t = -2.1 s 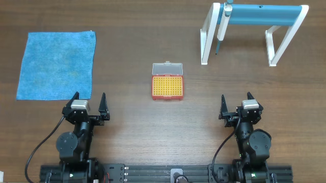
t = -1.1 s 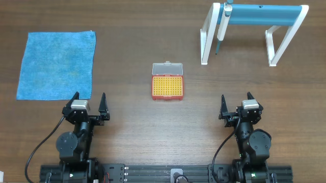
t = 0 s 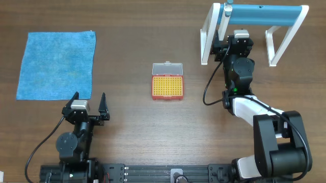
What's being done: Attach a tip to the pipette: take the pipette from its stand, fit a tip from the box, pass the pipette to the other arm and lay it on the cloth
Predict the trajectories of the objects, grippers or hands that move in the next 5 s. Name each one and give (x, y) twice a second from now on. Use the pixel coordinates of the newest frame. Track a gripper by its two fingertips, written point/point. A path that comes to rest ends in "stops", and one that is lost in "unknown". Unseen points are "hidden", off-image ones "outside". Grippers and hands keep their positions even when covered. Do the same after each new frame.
white and blue pipette: (224, 24) (224, 24) (225, 24) (228, 24) (221, 28) (206, 34) (188, 47) (171, 59) (166, 60) stops
robot's right gripper: (219, 31)/(241, 31) (217, 32)/(239, 32) (219, 28)/(241, 28) (224, 26)/(234, 26) (227, 26)/(230, 26) (228, 24)/(231, 24) (177, 52)/(180, 50) (161, 65)/(163, 63) stops

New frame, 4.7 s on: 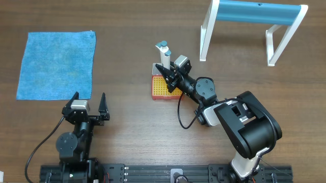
white and blue pipette: (165, 59) (165, 60) (165, 60) (165, 61) (165, 60) (169, 58) (171, 62) (168, 71) (165, 81) (162, 87) (165, 86)
yellow pipette tip: (167, 85) (167, 85) (167, 85) (167, 85) (167, 85) (173, 92) (177, 103) (174, 117) (172, 132) (172, 140) (175, 139)
robot's left gripper: (78, 90)/(102, 91) (78, 90)/(102, 91) (78, 90)/(102, 91) (78, 90)/(102, 91) (78, 90)/(102, 91) (78, 90)/(102, 91) (78, 90)/(102, 91) (82, 89)/(105, 91) (120, 99)/(112, 95) (160, 83)/(162, 76) (171, 73)/(173, 70)
robot's right gripper: (159, 63)/(161, 61) (159, 64)/(161, 63) (159, 65)/(161, 63) (160, 67)/(162, 65) (159, 64)/(161, 62) (158, 58)/(160, 56) (165, 68)/(167, 66) (165, 69)/(167, 67) (158, 90)/(159, 89) (154, 100)/(155, 100) (159, 94)/(160, 94)

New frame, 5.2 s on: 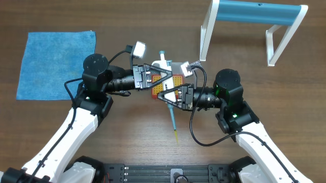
white and blue pipette: (168, 84) (169, 83) (134, 89) (74, 69) (50, 51) (53, 58) (55, 61) stops
yellow pipette tip: (176, 137) (179, 135) (157, 131) (123, 120) hidden hidden hidden hidden hidden (52, 98) (52, 98)
robot's left gripper: (171, 73)/(173, 71) (171, 70)/(172, 69) (156, 76)/(158, 74) (42, 40)/(46, 38) (50, 34)/(54, 34) (53, 48)/(57, 47) (55, 51)/(59, 51) (41, 50)/(62, 48) (44, 28)/(74, 25) (63, 129)/(87, 120) (61, 131)/(85, 122)
robot's right gripper: (159, 95)/(160, 95) (158, 98)/(161, 96) (192, 85)/(196, 85) (203, 84)/(213, 88) (198, 91)/(210, 100) (198, 90)/(210, 101) (199, 86)/(211, 97) (200, 84)/(212, 95) (221, 87)/(244, 85) (227, 118)/(251, 116) (227, 123)/(251, 122)

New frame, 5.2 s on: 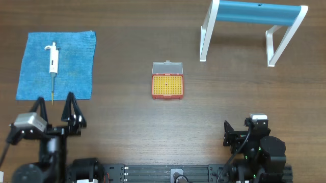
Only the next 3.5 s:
robot's left gripper: (41, 95)/(68, 91) (74, 89)/(98, 88) (76, 91)/(100, 91) stops
robot's right gripper: (227, 123)/(251, 122) (228, 123)/(251, 122) (228, 123)/(251, 122) (237, 87)/(263, 87) (230, 95)/(253, 96) stops

